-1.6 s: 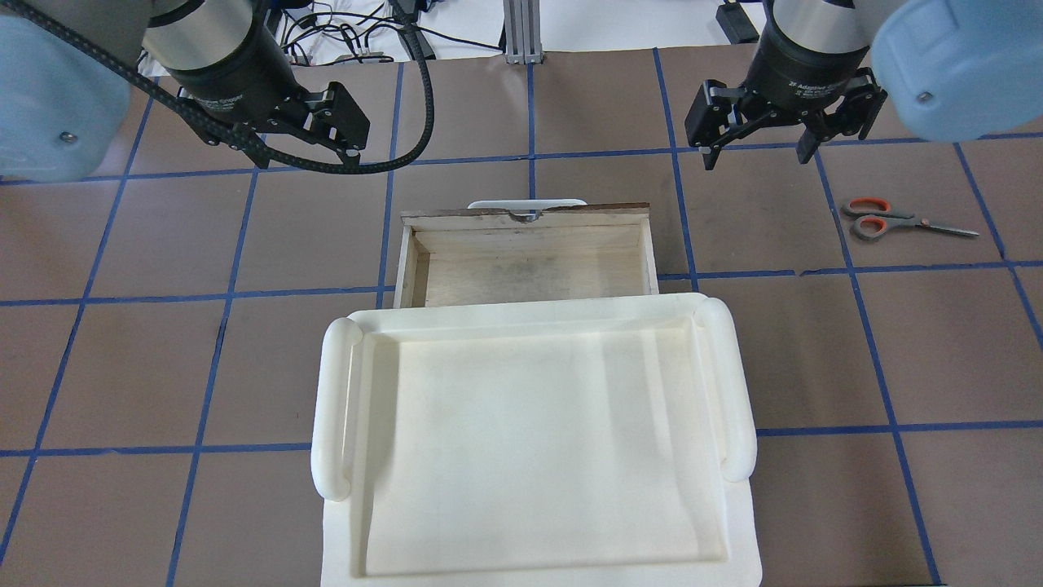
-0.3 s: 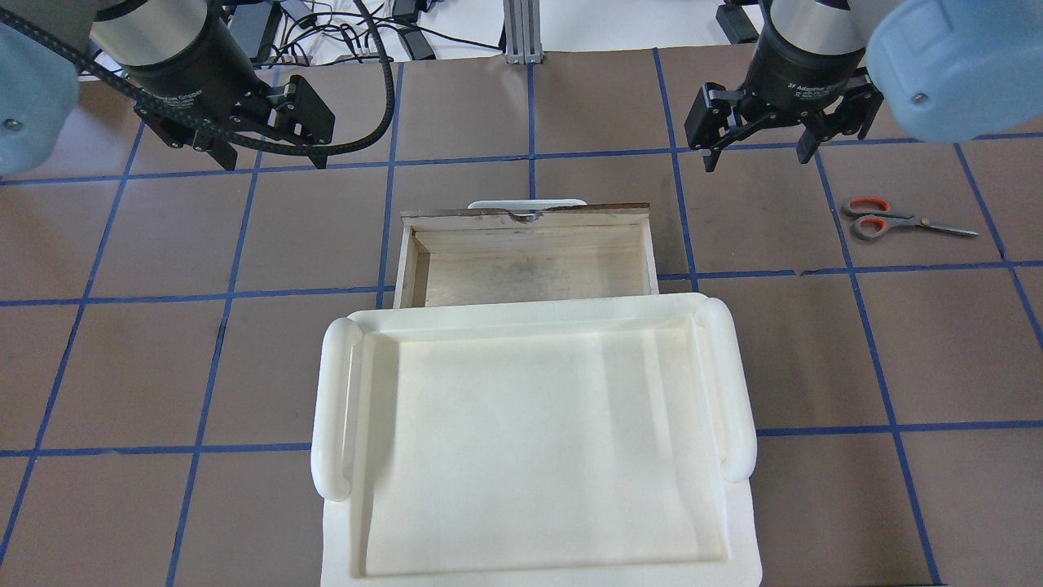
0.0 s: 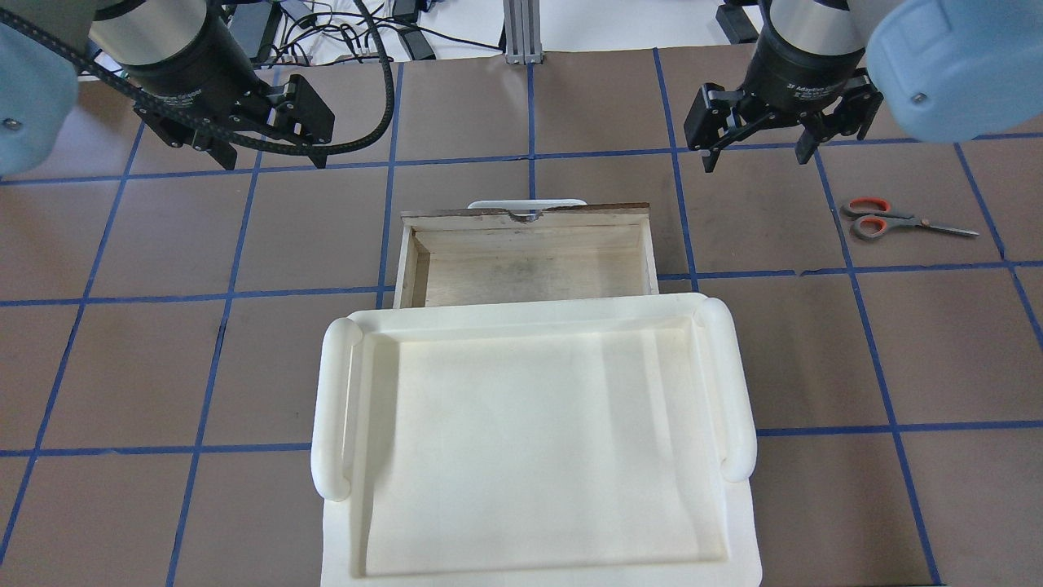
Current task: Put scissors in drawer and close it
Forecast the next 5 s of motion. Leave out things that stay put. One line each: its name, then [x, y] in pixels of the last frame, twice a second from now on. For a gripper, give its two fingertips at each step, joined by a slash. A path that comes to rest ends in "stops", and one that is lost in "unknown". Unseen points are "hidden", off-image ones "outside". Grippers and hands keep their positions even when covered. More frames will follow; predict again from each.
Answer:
robot's right gripper: [710, 165]/[796, 158] [710, 165]/[796, 158] [735, 161]/[811, 135] [811, 164]/[860, 121] [859, 175]/[879, 126] [897, 193]/[888, 143] [924, 212]/[900, 166] [927, 233]/[903, 188] [919, 243]/[896, 200] [917, 245]/[895, 206] [912, 232]/[901, 214]

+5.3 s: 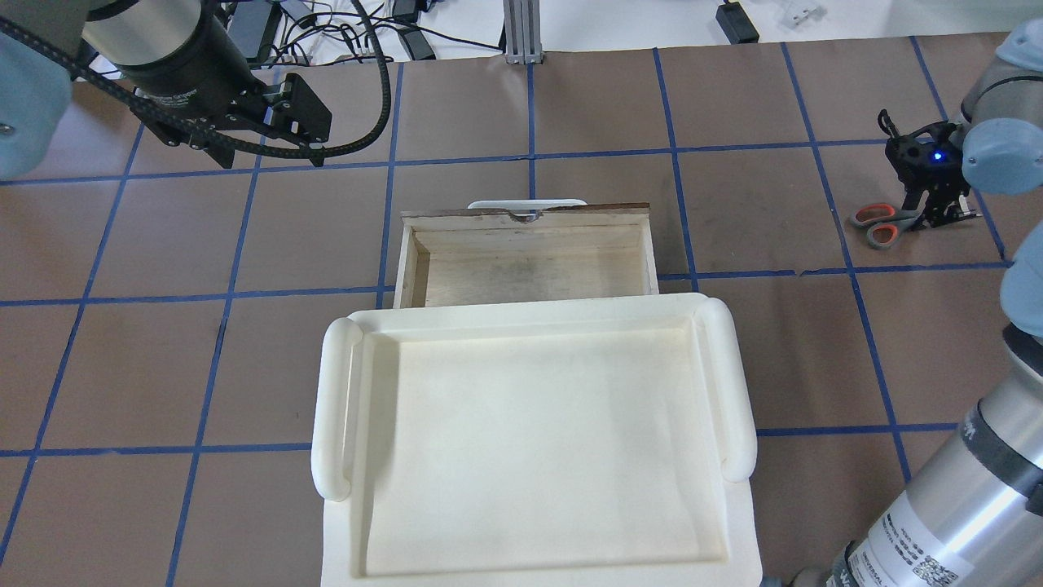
scissors with orange and grey handles: [904, 220] [917, 203] [923, 187] [880, 166] [802, 149] [704, 161] [608, 204] [544, 250] [527, 272] [528, 284] [528, 287]
robot's right gripper: [918, 227]/[908, 211] [935, 206]/[925, 189] [938, 189]/[930, 171] [890, 168]/[883, 149] [796, 151]/[791, 130] [713, 167]/[710, 145] [609, 216]/[608, 193] [548, 264]/[547, 242] [532, 281]/[531, 259] [529, 287]/[529, 243] [549, 244]/[586, 189]

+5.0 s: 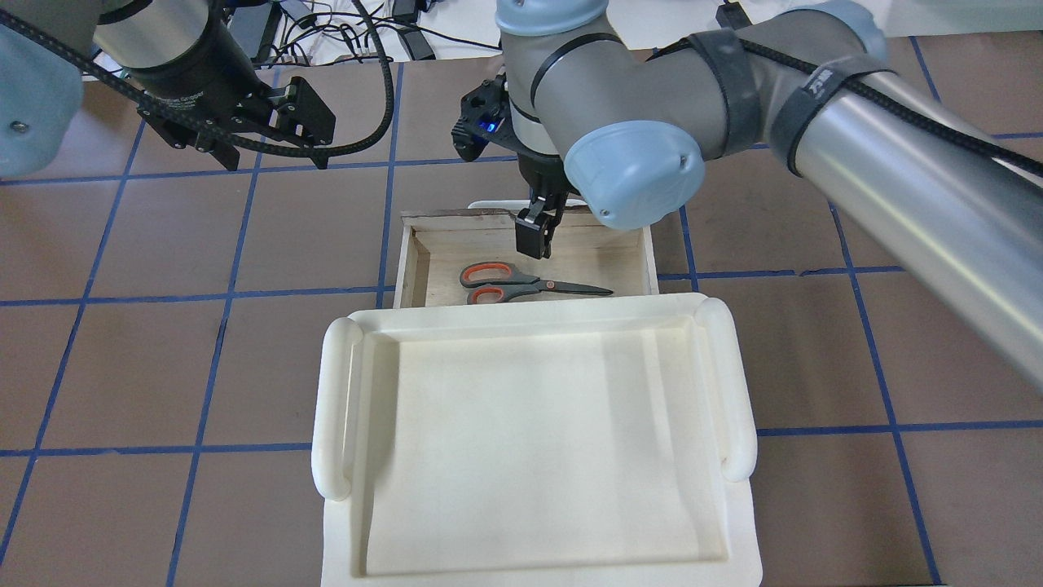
robot's left gripper: [239, 163]/[322, 161] [245, 166]/[327, 164] [257, 168]/[337, 166] [263, 181]/[342, 177] [265, 183]/[344, 178] [283, 177]/[361, 172] [333, 158]/[407, 155] [391, 141]/[463, 139] [468, 151]/[535, 145] [500, 162]/[562, 157] [503, 177]/[560, 175]
robot's right gripper: [550, 241]/[590, 187] [563, 220]/[614, 172] [561, 208]/[623, 171] [562, 210]/[627, 177] [562, 207]/[628, 174] [565, 202]/[632, 169] [606, 192]/[677, 165] [714, 161]/[794, 147] [776, 147]/[861, 140] [752, 156]/[837, 146] [732, 172]/[817, 161]

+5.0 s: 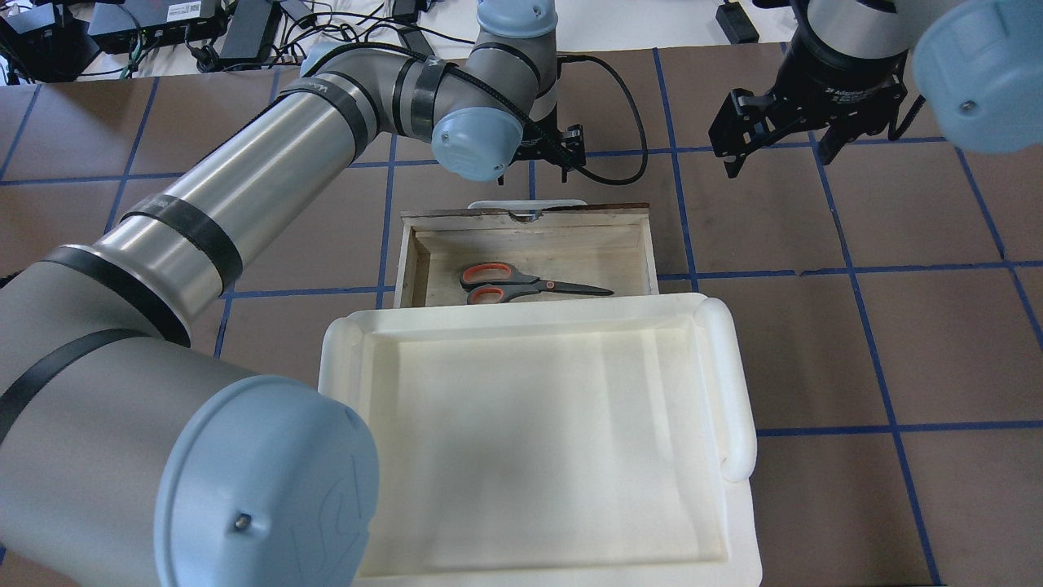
wooden drawer with white handle: [526, 264] [526, 264] [525, 267] [524, 271] [523, 278] [523, 291] [523, 303] [522, 327] [521, 344] hidden hidden
robot's left gripper: [503, 178]/[560, 176] [502, 201]/[557, 200] [500, 219]/[556, 218] [503, 230]/[559, 228] [500, 230]/[559, 228] [501, 234]/[561, 233] [501, 240]/[563, 238] [495, 260]/[559, 260] [489, 292]/[555, 294] [494, 321]/[562, 325] [496, 283]/[564, 283]
robot's right gripper: [732, 173]/[817, 162] [734, 182]/[818, 170] [734, 182]/[819, 170] [734, 182]/[819, 169] [732, 179]/[816, 167] [727, 179]/[810, 168] [726, 182]/[808, 171] [734, 186]/[817, 173] [750, 185]/[834, 168] stops

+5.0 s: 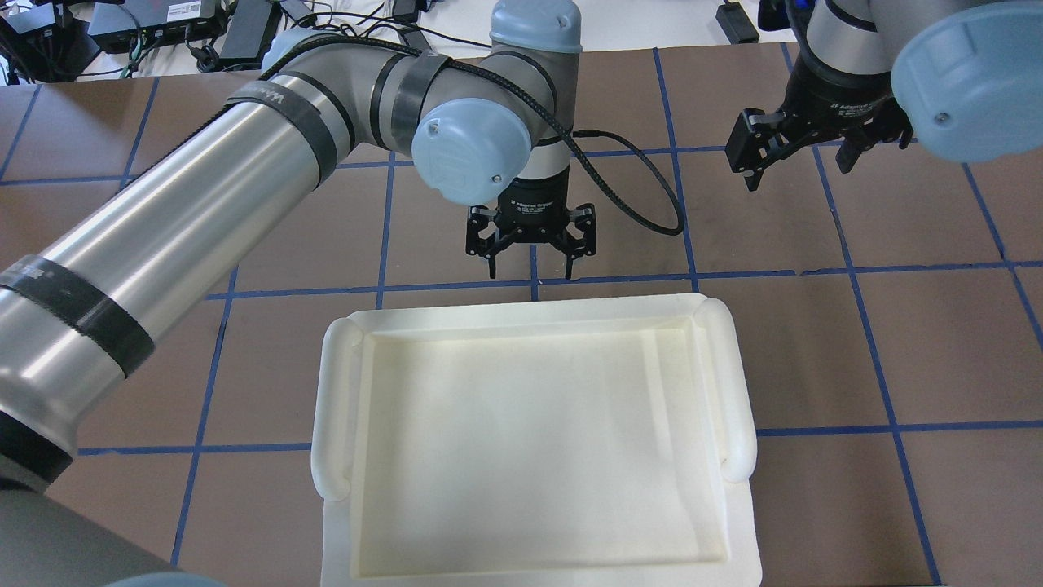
robot's left gripper: [496, 278]/[564, 278] [481, 199]/[554, 197] [466, 184]/[546, 182] [423, 192]/[506, 187] [339, 218]/[428, 216] [262, 222]/[353, 219] [224, 200]/[313, 204] [221, 182]/[310, 187] stops
robot's right gripper: [753, 183]/[838, 167] [743, 182]/[827, 167] [727, 181]/[811, 168] [729, 182]/[813, 170] [731, 184]/[815, 170] [743, 184]/[828, 169] [748, 189]/[833, 175] [750, 190]/[835, 176] stops

